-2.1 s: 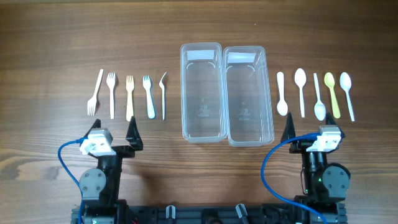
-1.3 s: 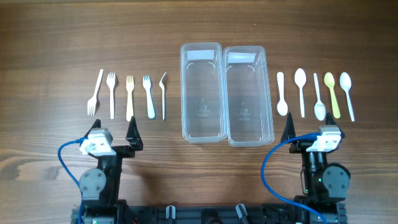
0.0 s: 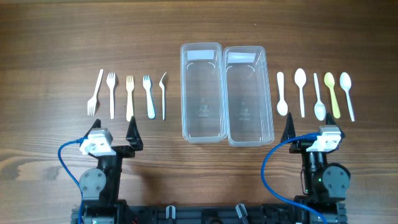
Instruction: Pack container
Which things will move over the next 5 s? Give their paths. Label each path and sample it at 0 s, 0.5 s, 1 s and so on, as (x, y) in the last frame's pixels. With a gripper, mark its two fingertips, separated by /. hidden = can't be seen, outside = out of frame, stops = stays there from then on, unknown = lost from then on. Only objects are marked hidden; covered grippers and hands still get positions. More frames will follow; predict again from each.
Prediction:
robot's right gripper: (290, 113)/(326, 113) (290, 113)/(326, 113) (291, 113)/(328, 112) (305, 88)/(346, 89) (323, 13)/(361, 12) (307, 29)/(338, 28) (306, 63)/(321, 64) (302, 84)/(320, 83) (293, 93)/(308, 92) (294, 89)/(310, 88) (296, 90)/(309, 89)

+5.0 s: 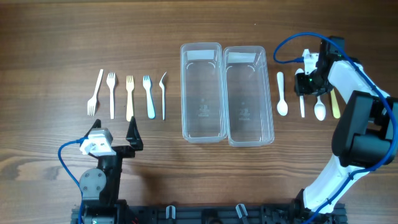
white plastic spoon: (301, 91) (301, 91) (304, 82) (304, 66) (279, 45) (243, 77) (235, 92) stops
robot's right gripper: (296, 90)/(309, 89) (298, 91)/(307, 90) (302, 91)/(303, 91) (306, 58)/(306, 58) (261, 40)/(262, 40) (243, 78)/(245, 78) (238, 52)/(260, 46) (285, 41)/(309, 42) (281, 72)/(294, 72) (278, 81)/(291, 81) (278, 86)/(290, 87)

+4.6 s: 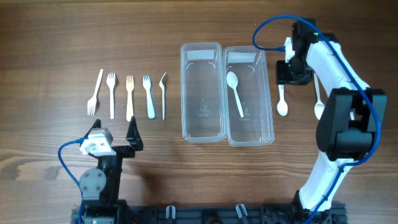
white spoon with wide handle: (282, 95) (282, 95) (282, 95) (285, 95) (290, 95) (298, 96) (299, 91) (297, 83) (286, 73) stops
robot's right gripper: (278, 83)/(290, 83) (280, 85)/(291, 87) (279, 88)/(289, 90) (279, 90)/(287, 93) (294, 90)/(301, 94) (296, 93)/(302, 97) (295, 96)/(296, 97) (301, 78)/(302, 79) (295, 50)/(299, 51) (288, 50)/(302, 55) (282, 72)/(291, 77)

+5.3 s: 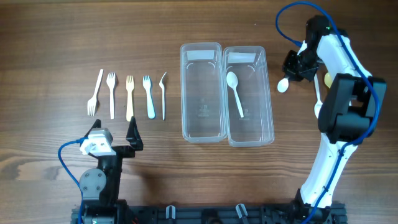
white spoon with wide handle: (289, 74) (292, 69) (293, 57) (274, 49) (256, 73) (246, 91) (249, 91) stops
robot's right gripper: (286, 77)/(287, 78) (289, 75)/(291, 75) (303, 47)/(304, 48) (270, 52)/(272, 52) (250, 79)/(251, 79) (241, 77)/(259, 75) (301, 59)/(322, 59) (323, 72)/(341, 72) (311, 94)/(327, 94) (309, 97)/(323, 98) (316, 98)/(316, 99)

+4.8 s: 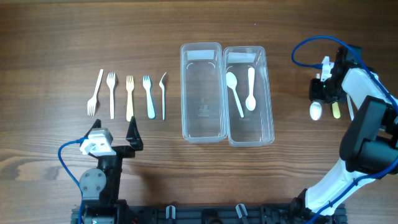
white spoon with thin handle: (317, 100) (321, 92) (301, 63) (254, 73) (239, 95) stops
yellow plastic spoon: (333, 95) (333, 95) (333, 95) hidden hidden (333, 95) (333, 95) (333, 95) (331, 95) (334, 66) (291, 62)
robot's right gripper: (315, 98)/(317, 98) (320, 89)/(321, 89) (297, 60)/(298, 60) (253, 70)/(253, 70) (241, 71)/(261, 70) (302, 71)/(323, 73) (326, 90)/(346, 91) (326, 92)/(335, 92) (329, 93)/(330, 93) (337, 61)/(339, 61) (276, 52)/(277, 52)

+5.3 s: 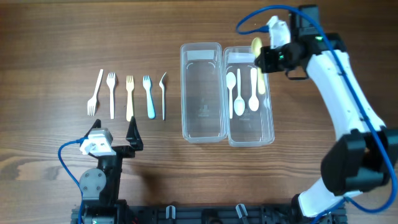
yellow plastic spoon: (259, 65) (248, 76) (241, 83) stops
white spoon with thin handle: hidden hidden hidden (348, 93) (348, 93) (347, 94) (345, 94) (346, 93) (324, 86) (288, 75) (252, 65)
robot's right gripper: (255, 63)/(257, 63) (242, 65)/(255, 63) (314, 69)/(334, 69) (365, 79)/(386, 80) (340, 91)/(358, 90) (343, 94)/(348, 93) (340, 97)/(347, 97) (343, 92)/(348, 93) (341, 94)/(341, 94) (317, 51)/(317, 51) (240, 55)/(241, 55)

